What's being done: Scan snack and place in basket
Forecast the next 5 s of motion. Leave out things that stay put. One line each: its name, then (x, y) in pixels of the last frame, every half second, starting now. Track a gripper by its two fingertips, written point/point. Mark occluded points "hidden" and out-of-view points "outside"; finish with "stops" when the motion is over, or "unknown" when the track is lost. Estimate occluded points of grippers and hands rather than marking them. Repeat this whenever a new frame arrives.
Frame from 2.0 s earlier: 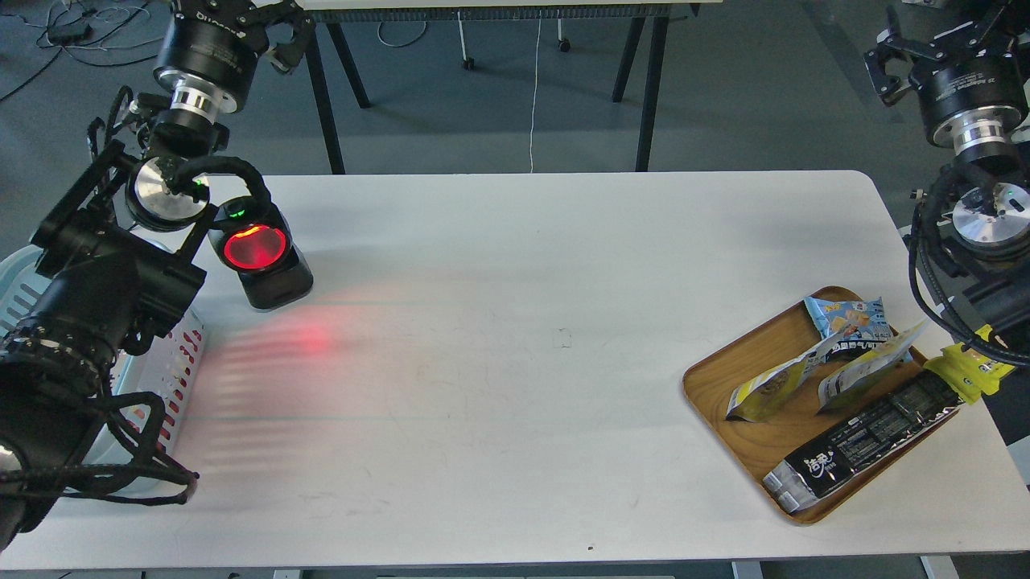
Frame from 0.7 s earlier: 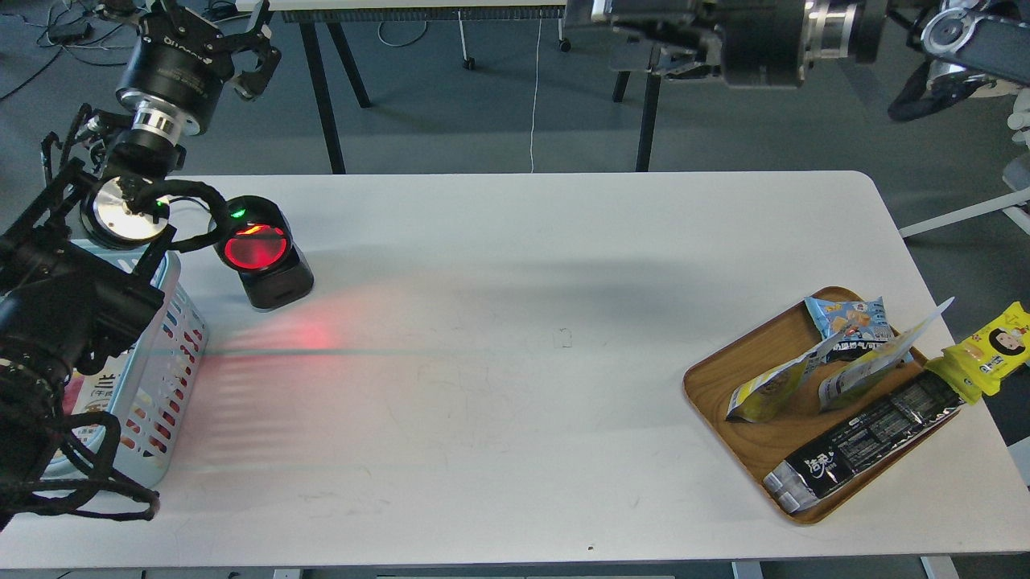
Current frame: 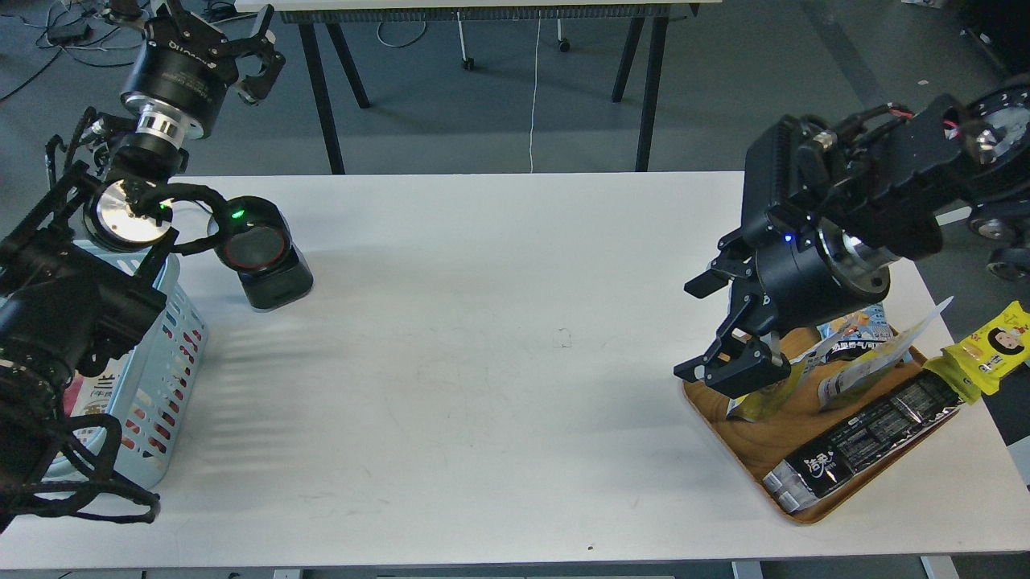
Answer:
yellow and white snack pouch: (779, 381) (779, 381) (779, 381) (778, 380) (766, 359) (683, 299) (579, 278) (525, 307) (494, 328) (497, 338) (503, 339)
robot's left gripper: outside/(276, 16) outside/(288, 28) stops
robot's right gripper: (672, 368)/(685, 295) (767, 407)/(754, 335) (796, 376)/(789, 325) (793, 363)/(791, 350) (788, 345)/(788, 345) (729, 279)/(729, 279) (588, 245)/(588, 245) (536, 287)/(536, 287) (504, 296)/(504, 295) (507, 302)/(506, 293) (481, 304)/(477, 252)

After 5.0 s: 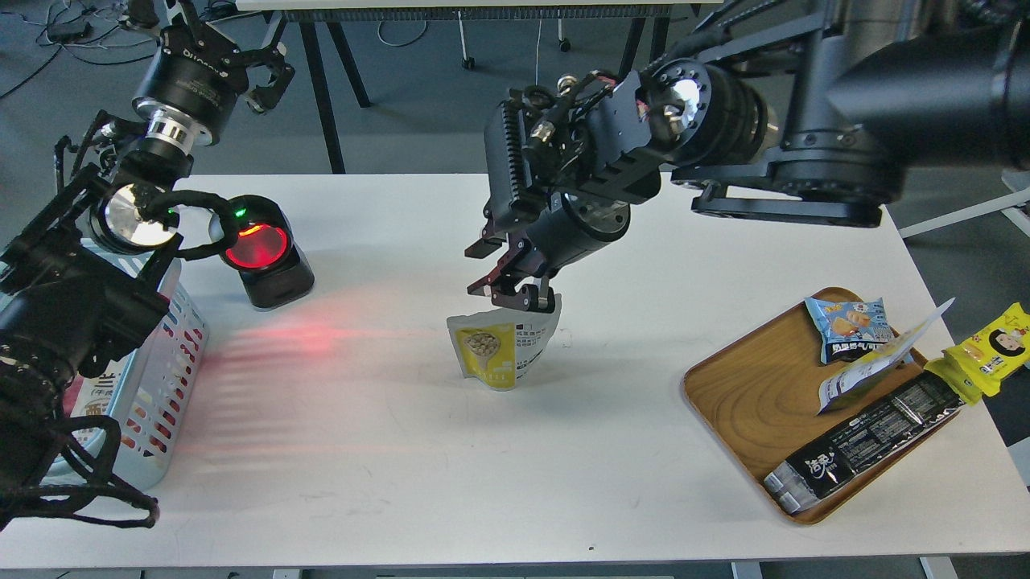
yellow and white snack pouch: (504, 339) (504, 339) (504, 339) (504, 339) (504, 339) (506, 339) (516, 346) (506, 328) (388, 281) (311, 279) (312, 281)
robot's left gripper: outside/(287, 28) outside/(336, 15) outside/(387, 58) (523, 205)/(479, 194) (539, 343)/(506, 283) (509, 345)/(497, 322) (505, 330)/(503, 327) (497, 320)/(497, 320) (362, 263)/(362, 263) (288, 257)/(288, 257) (292, 261)/(292, 261)
robot's right gripper: (483, 297)/(479, 242) (547, 169)/(581, 98) (667, 78)/(704, 88) outside/(806, 71) outside/(838, 65) (894, 35)/(836, 101) (898, 28)/(839, 94) (911, 23)/(851, 90) (936, 9)/(871, 78) stops

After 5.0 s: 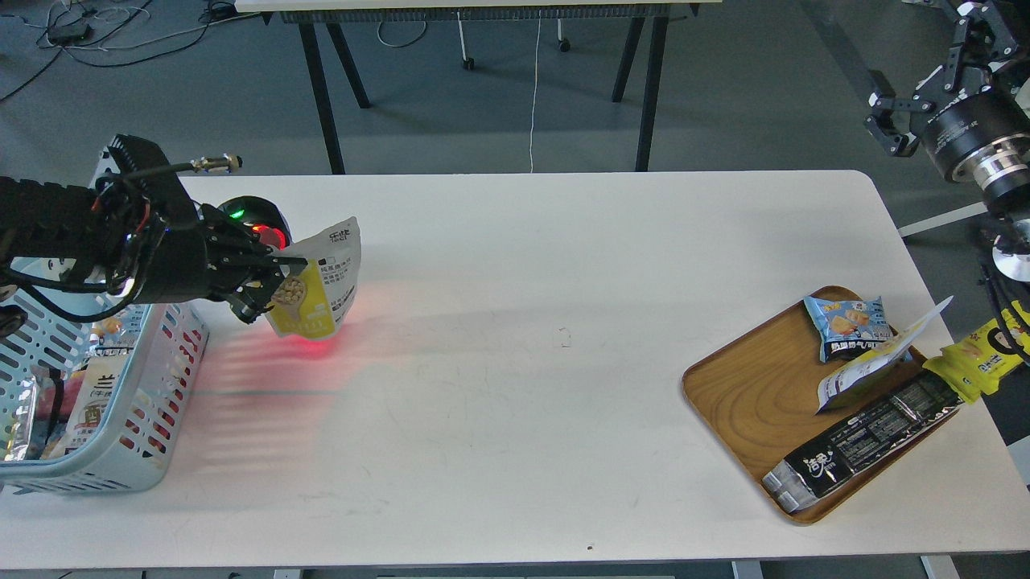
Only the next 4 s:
yellow and white snack pouch: (312, 281) (320, 285) (304, 261) (181, 176) (54, 193) (49, 252) (101, 295) stops
robot's left gripper: (292, 261)/(292, 261) (302, 267)/(302, 267) (281, 241)/(281, 241) (138, 153)/(138, 153) outside (11, 234)/outside (79, 41)/(39, 70) outside outside
robot's right gripper: (941, 4)/(874, 73) (943, 2)/(875, 71) outside/(879, 64) outside/(888, 57) outside/(888, 57) outside/(888, 55) outside outside outside/(926, 9)

